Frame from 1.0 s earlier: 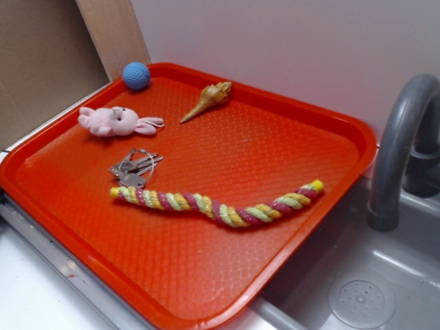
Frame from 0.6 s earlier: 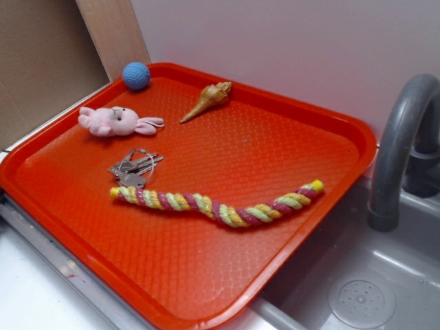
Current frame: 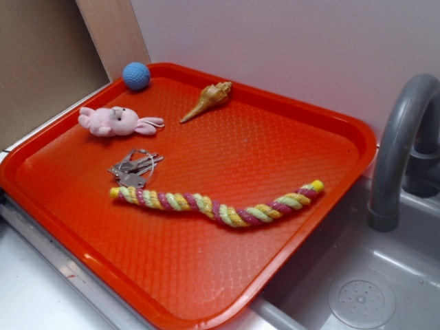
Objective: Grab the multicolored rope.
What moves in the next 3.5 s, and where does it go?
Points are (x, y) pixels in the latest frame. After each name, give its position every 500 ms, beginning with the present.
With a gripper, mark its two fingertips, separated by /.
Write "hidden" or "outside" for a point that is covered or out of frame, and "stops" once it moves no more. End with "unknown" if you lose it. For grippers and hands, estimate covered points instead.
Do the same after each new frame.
multicolored twisted rope: (217, 209) (217, 209) (217, 209) (217, 209) (217, 208) (218, 205) (180, 140) (141, 74)
robot's right gripper: outside (81, 27)/(67, 68) (154, 106)/(140, 149) (180, 162)/(160, 207) (189, 197)/(169, 241) (194, 208)/(185, 233) (169, 152)/(169, 169) (109, 49)/(116, 59)

